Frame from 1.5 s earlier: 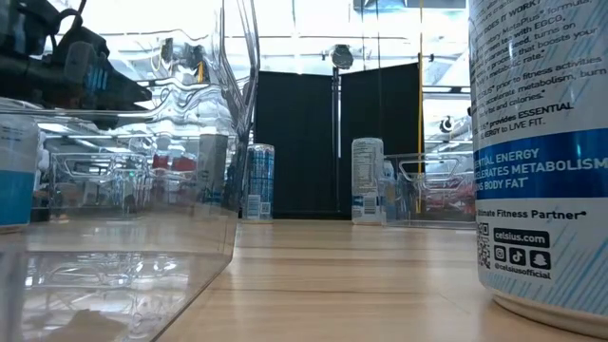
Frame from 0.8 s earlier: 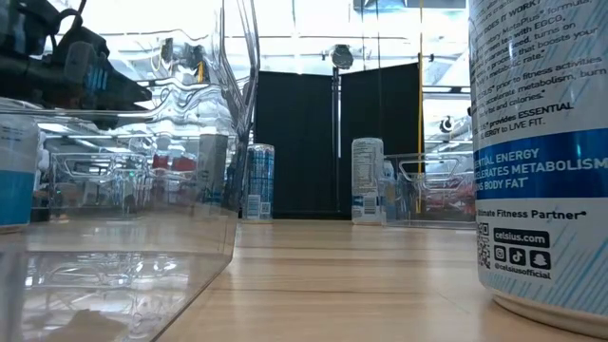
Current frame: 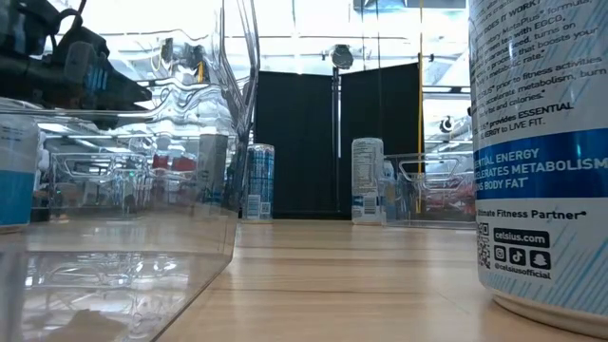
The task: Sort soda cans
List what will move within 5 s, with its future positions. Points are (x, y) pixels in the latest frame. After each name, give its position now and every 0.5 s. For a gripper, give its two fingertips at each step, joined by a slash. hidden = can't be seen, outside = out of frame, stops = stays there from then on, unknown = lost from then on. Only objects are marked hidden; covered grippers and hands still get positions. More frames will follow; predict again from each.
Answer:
robot's right gripper: (504, 100)/(468, 126) (504, 100)/(468, 126) (504, 100)/(468, 126) (504, 100)/(468, 126) (504, 100)/(468, 126) (503, 100)/(467, 124) (496, 37)/(466, 64) outside/(475, 35) (443, 22)/(465, 42) (426, 48)/(452, 58) (414, 142)/(437, 145)

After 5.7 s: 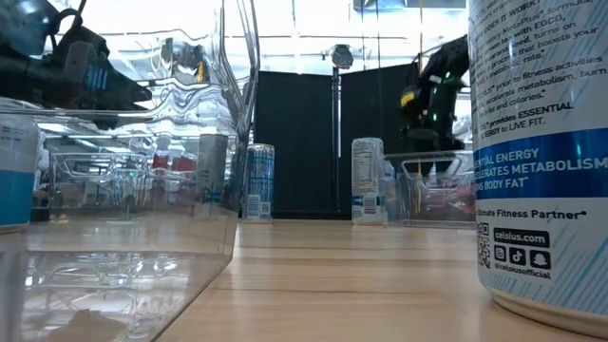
robot's right gripper: (426, 190)/(439, 191) (433, 193)/(442, 192) (440, 192)/(441, 192) (444, 189)/(445, 189) (448, 172)/(448, 172) (436, 163)/(436, 163) (406, 156)/(406, 156) (402, 159)/(402, 159) (404, 176)/(404, 176) (405, 176)/(402, 176) (401, 142)/(399, 140)

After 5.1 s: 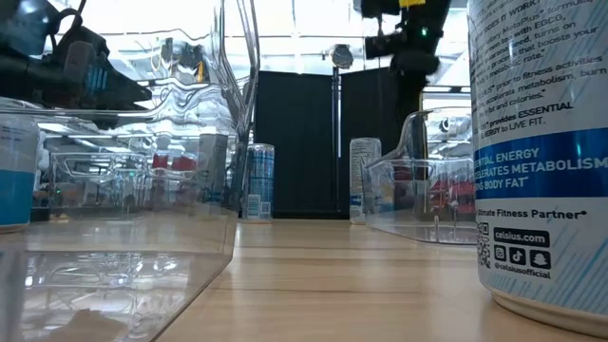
robot's left gripper: (166, 118)/(164, 101) (166, 118)/(164, 101) (166, 117)/(164, 101) (167, 115)/(165, 98) (165, 120)/(168, 85) (165, 120)/(169, 85) (167, 106)/(169, 69) (155, 74)/(165, 42) (118, 46)/(150, 36) (99, 80)/(135, 89) (87, 133)/(124, 140)
robot's right gripper: (395, 130)/(395, 129) (342, 90)/(348, 97) (350, 91)/(355, 99) (422, 103)/(421, 111) (452, 71)/(450, 83) (451, 74)/(449, 86) (451, 74)/(449, 86) (449, 75)/(447, 85) (447, 69)/(444, 80) (445, 74)/(442, 84) (439, 97)/(437, 106)

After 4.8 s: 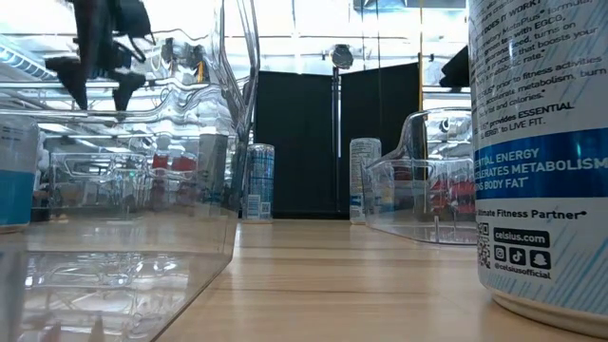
clear plastic bin: (101, 185) (101, 185) (101, 185) (101, 185) (101, 185) (101, 179) (97, 156) (95, 99) (96, 41) (95, 6) (108, 7)
robot's left gripper: (89, 112)/(125, 121) (80, 163)/(113, 170) (74, 186)/(106, 190) (78, 188)/(91, 190) (83, 189)/(84, 189) (82, 169)/(83, 169) (69, 149)/(70, 149) (76, 109)/(77, 109) (85, 54)/(85, 54) outside (108, 18)/(108, 18)
robot's right gripper: (441, 88)/(439, 97) (438, 101)/(436, 110) (438, 101)/(436, 110) (438, 101)/(436, 110) (438, 101)/(436, 110) (438, 101)/(436, 110) (438, 101)/(436, 110) (438, 101)/(437, 110) (438, 101)/(436, 110) (437, 100)/(437, 110) (429, 83)/(428, 95)

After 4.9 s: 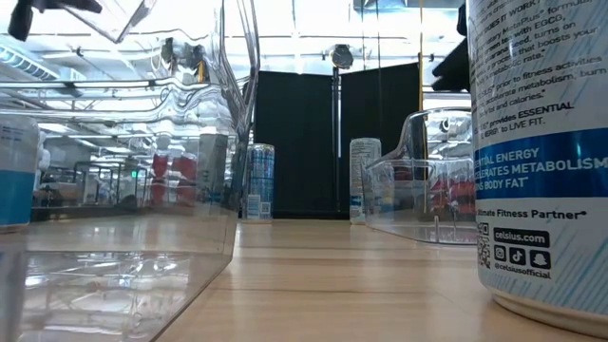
clear plastic bin: (105, 4) (121, 20) (140, 29) (167, 39) (191, 46) (232, 41) (283, 38) (308, 62) (296, 106) (296, 150) (308, 174)
robot's left gripper: (105, 12)/(105, 12) (111, 37)/(111, 37) (126, 45)/(126, 45) (153, 69)/(153, 69) (169, 71)/(169, 71) (212, 70)/(212, 70) (249, 64)/(249, 64) (243, 85)/(243, 85) (218, 121)/(218, 121) (215, 168)/(215, 168) (217, 177)/(225, 176)
robot's right gripper: (431, 89)/(431, 100) (427, 79)/(426, 91) (427, 80)/(426, 90) (427, 80)/(426, 90) (426, 79)/(426, 90) (427, 80)/(427, 91) (434, 94)/(434, 104) (435, 96)/(435, 106) (441, 105)/(441, 116) stops

